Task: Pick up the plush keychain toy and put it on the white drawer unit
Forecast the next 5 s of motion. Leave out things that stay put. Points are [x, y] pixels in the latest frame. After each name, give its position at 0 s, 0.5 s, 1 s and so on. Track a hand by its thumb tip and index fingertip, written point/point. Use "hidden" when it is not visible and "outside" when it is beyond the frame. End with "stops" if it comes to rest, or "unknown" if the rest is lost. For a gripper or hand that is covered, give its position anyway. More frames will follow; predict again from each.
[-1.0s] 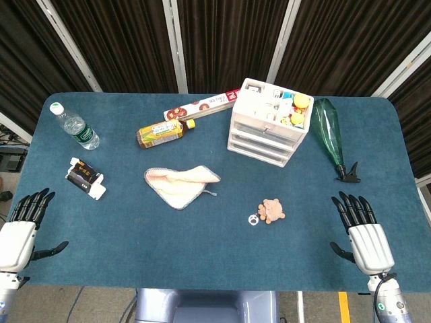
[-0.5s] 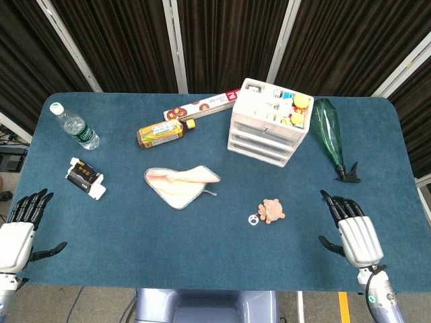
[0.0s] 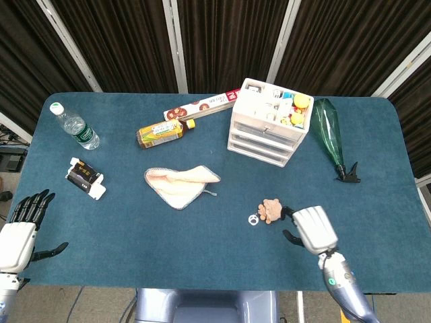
pink plush keychain toy: [269, 211] [269, 211] [269, 211] [269, 211] [269, 211] [269, 211] [269, 211] [257, 211] [254, 196] [254, 177] [255, 164]
right robot hand: [284, 231]/[282, 217] [253, 233]/[251, 225] [254, 230]/[252, 223] [254, 226]/[251, 221] [254, 223]/[252, 219] [254, 223]/[253, 218] [255, 223]/[254, 218] [248, 217]/[246, 211] [255, 200]/[254, 194] [256, 179]/[255, 174] [259, 163]/[259, 157]

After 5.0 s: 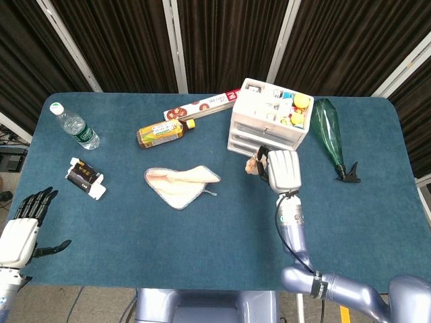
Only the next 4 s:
pink plush keychain toy: [255, 164] [263, 149] [257, 149] [257, 143] stops
right robot hand: [259, 163]/[259, 157] [267, 147]/[267, 141] [263, 147]/[263, 141] [263, 142]/[262, 137] [266, 140]/[265, 136] [264, 144]/[265, 134] [262, 153]/[266, 122] [282, 171]/[288, 129] [307, 197]/[314, 155]

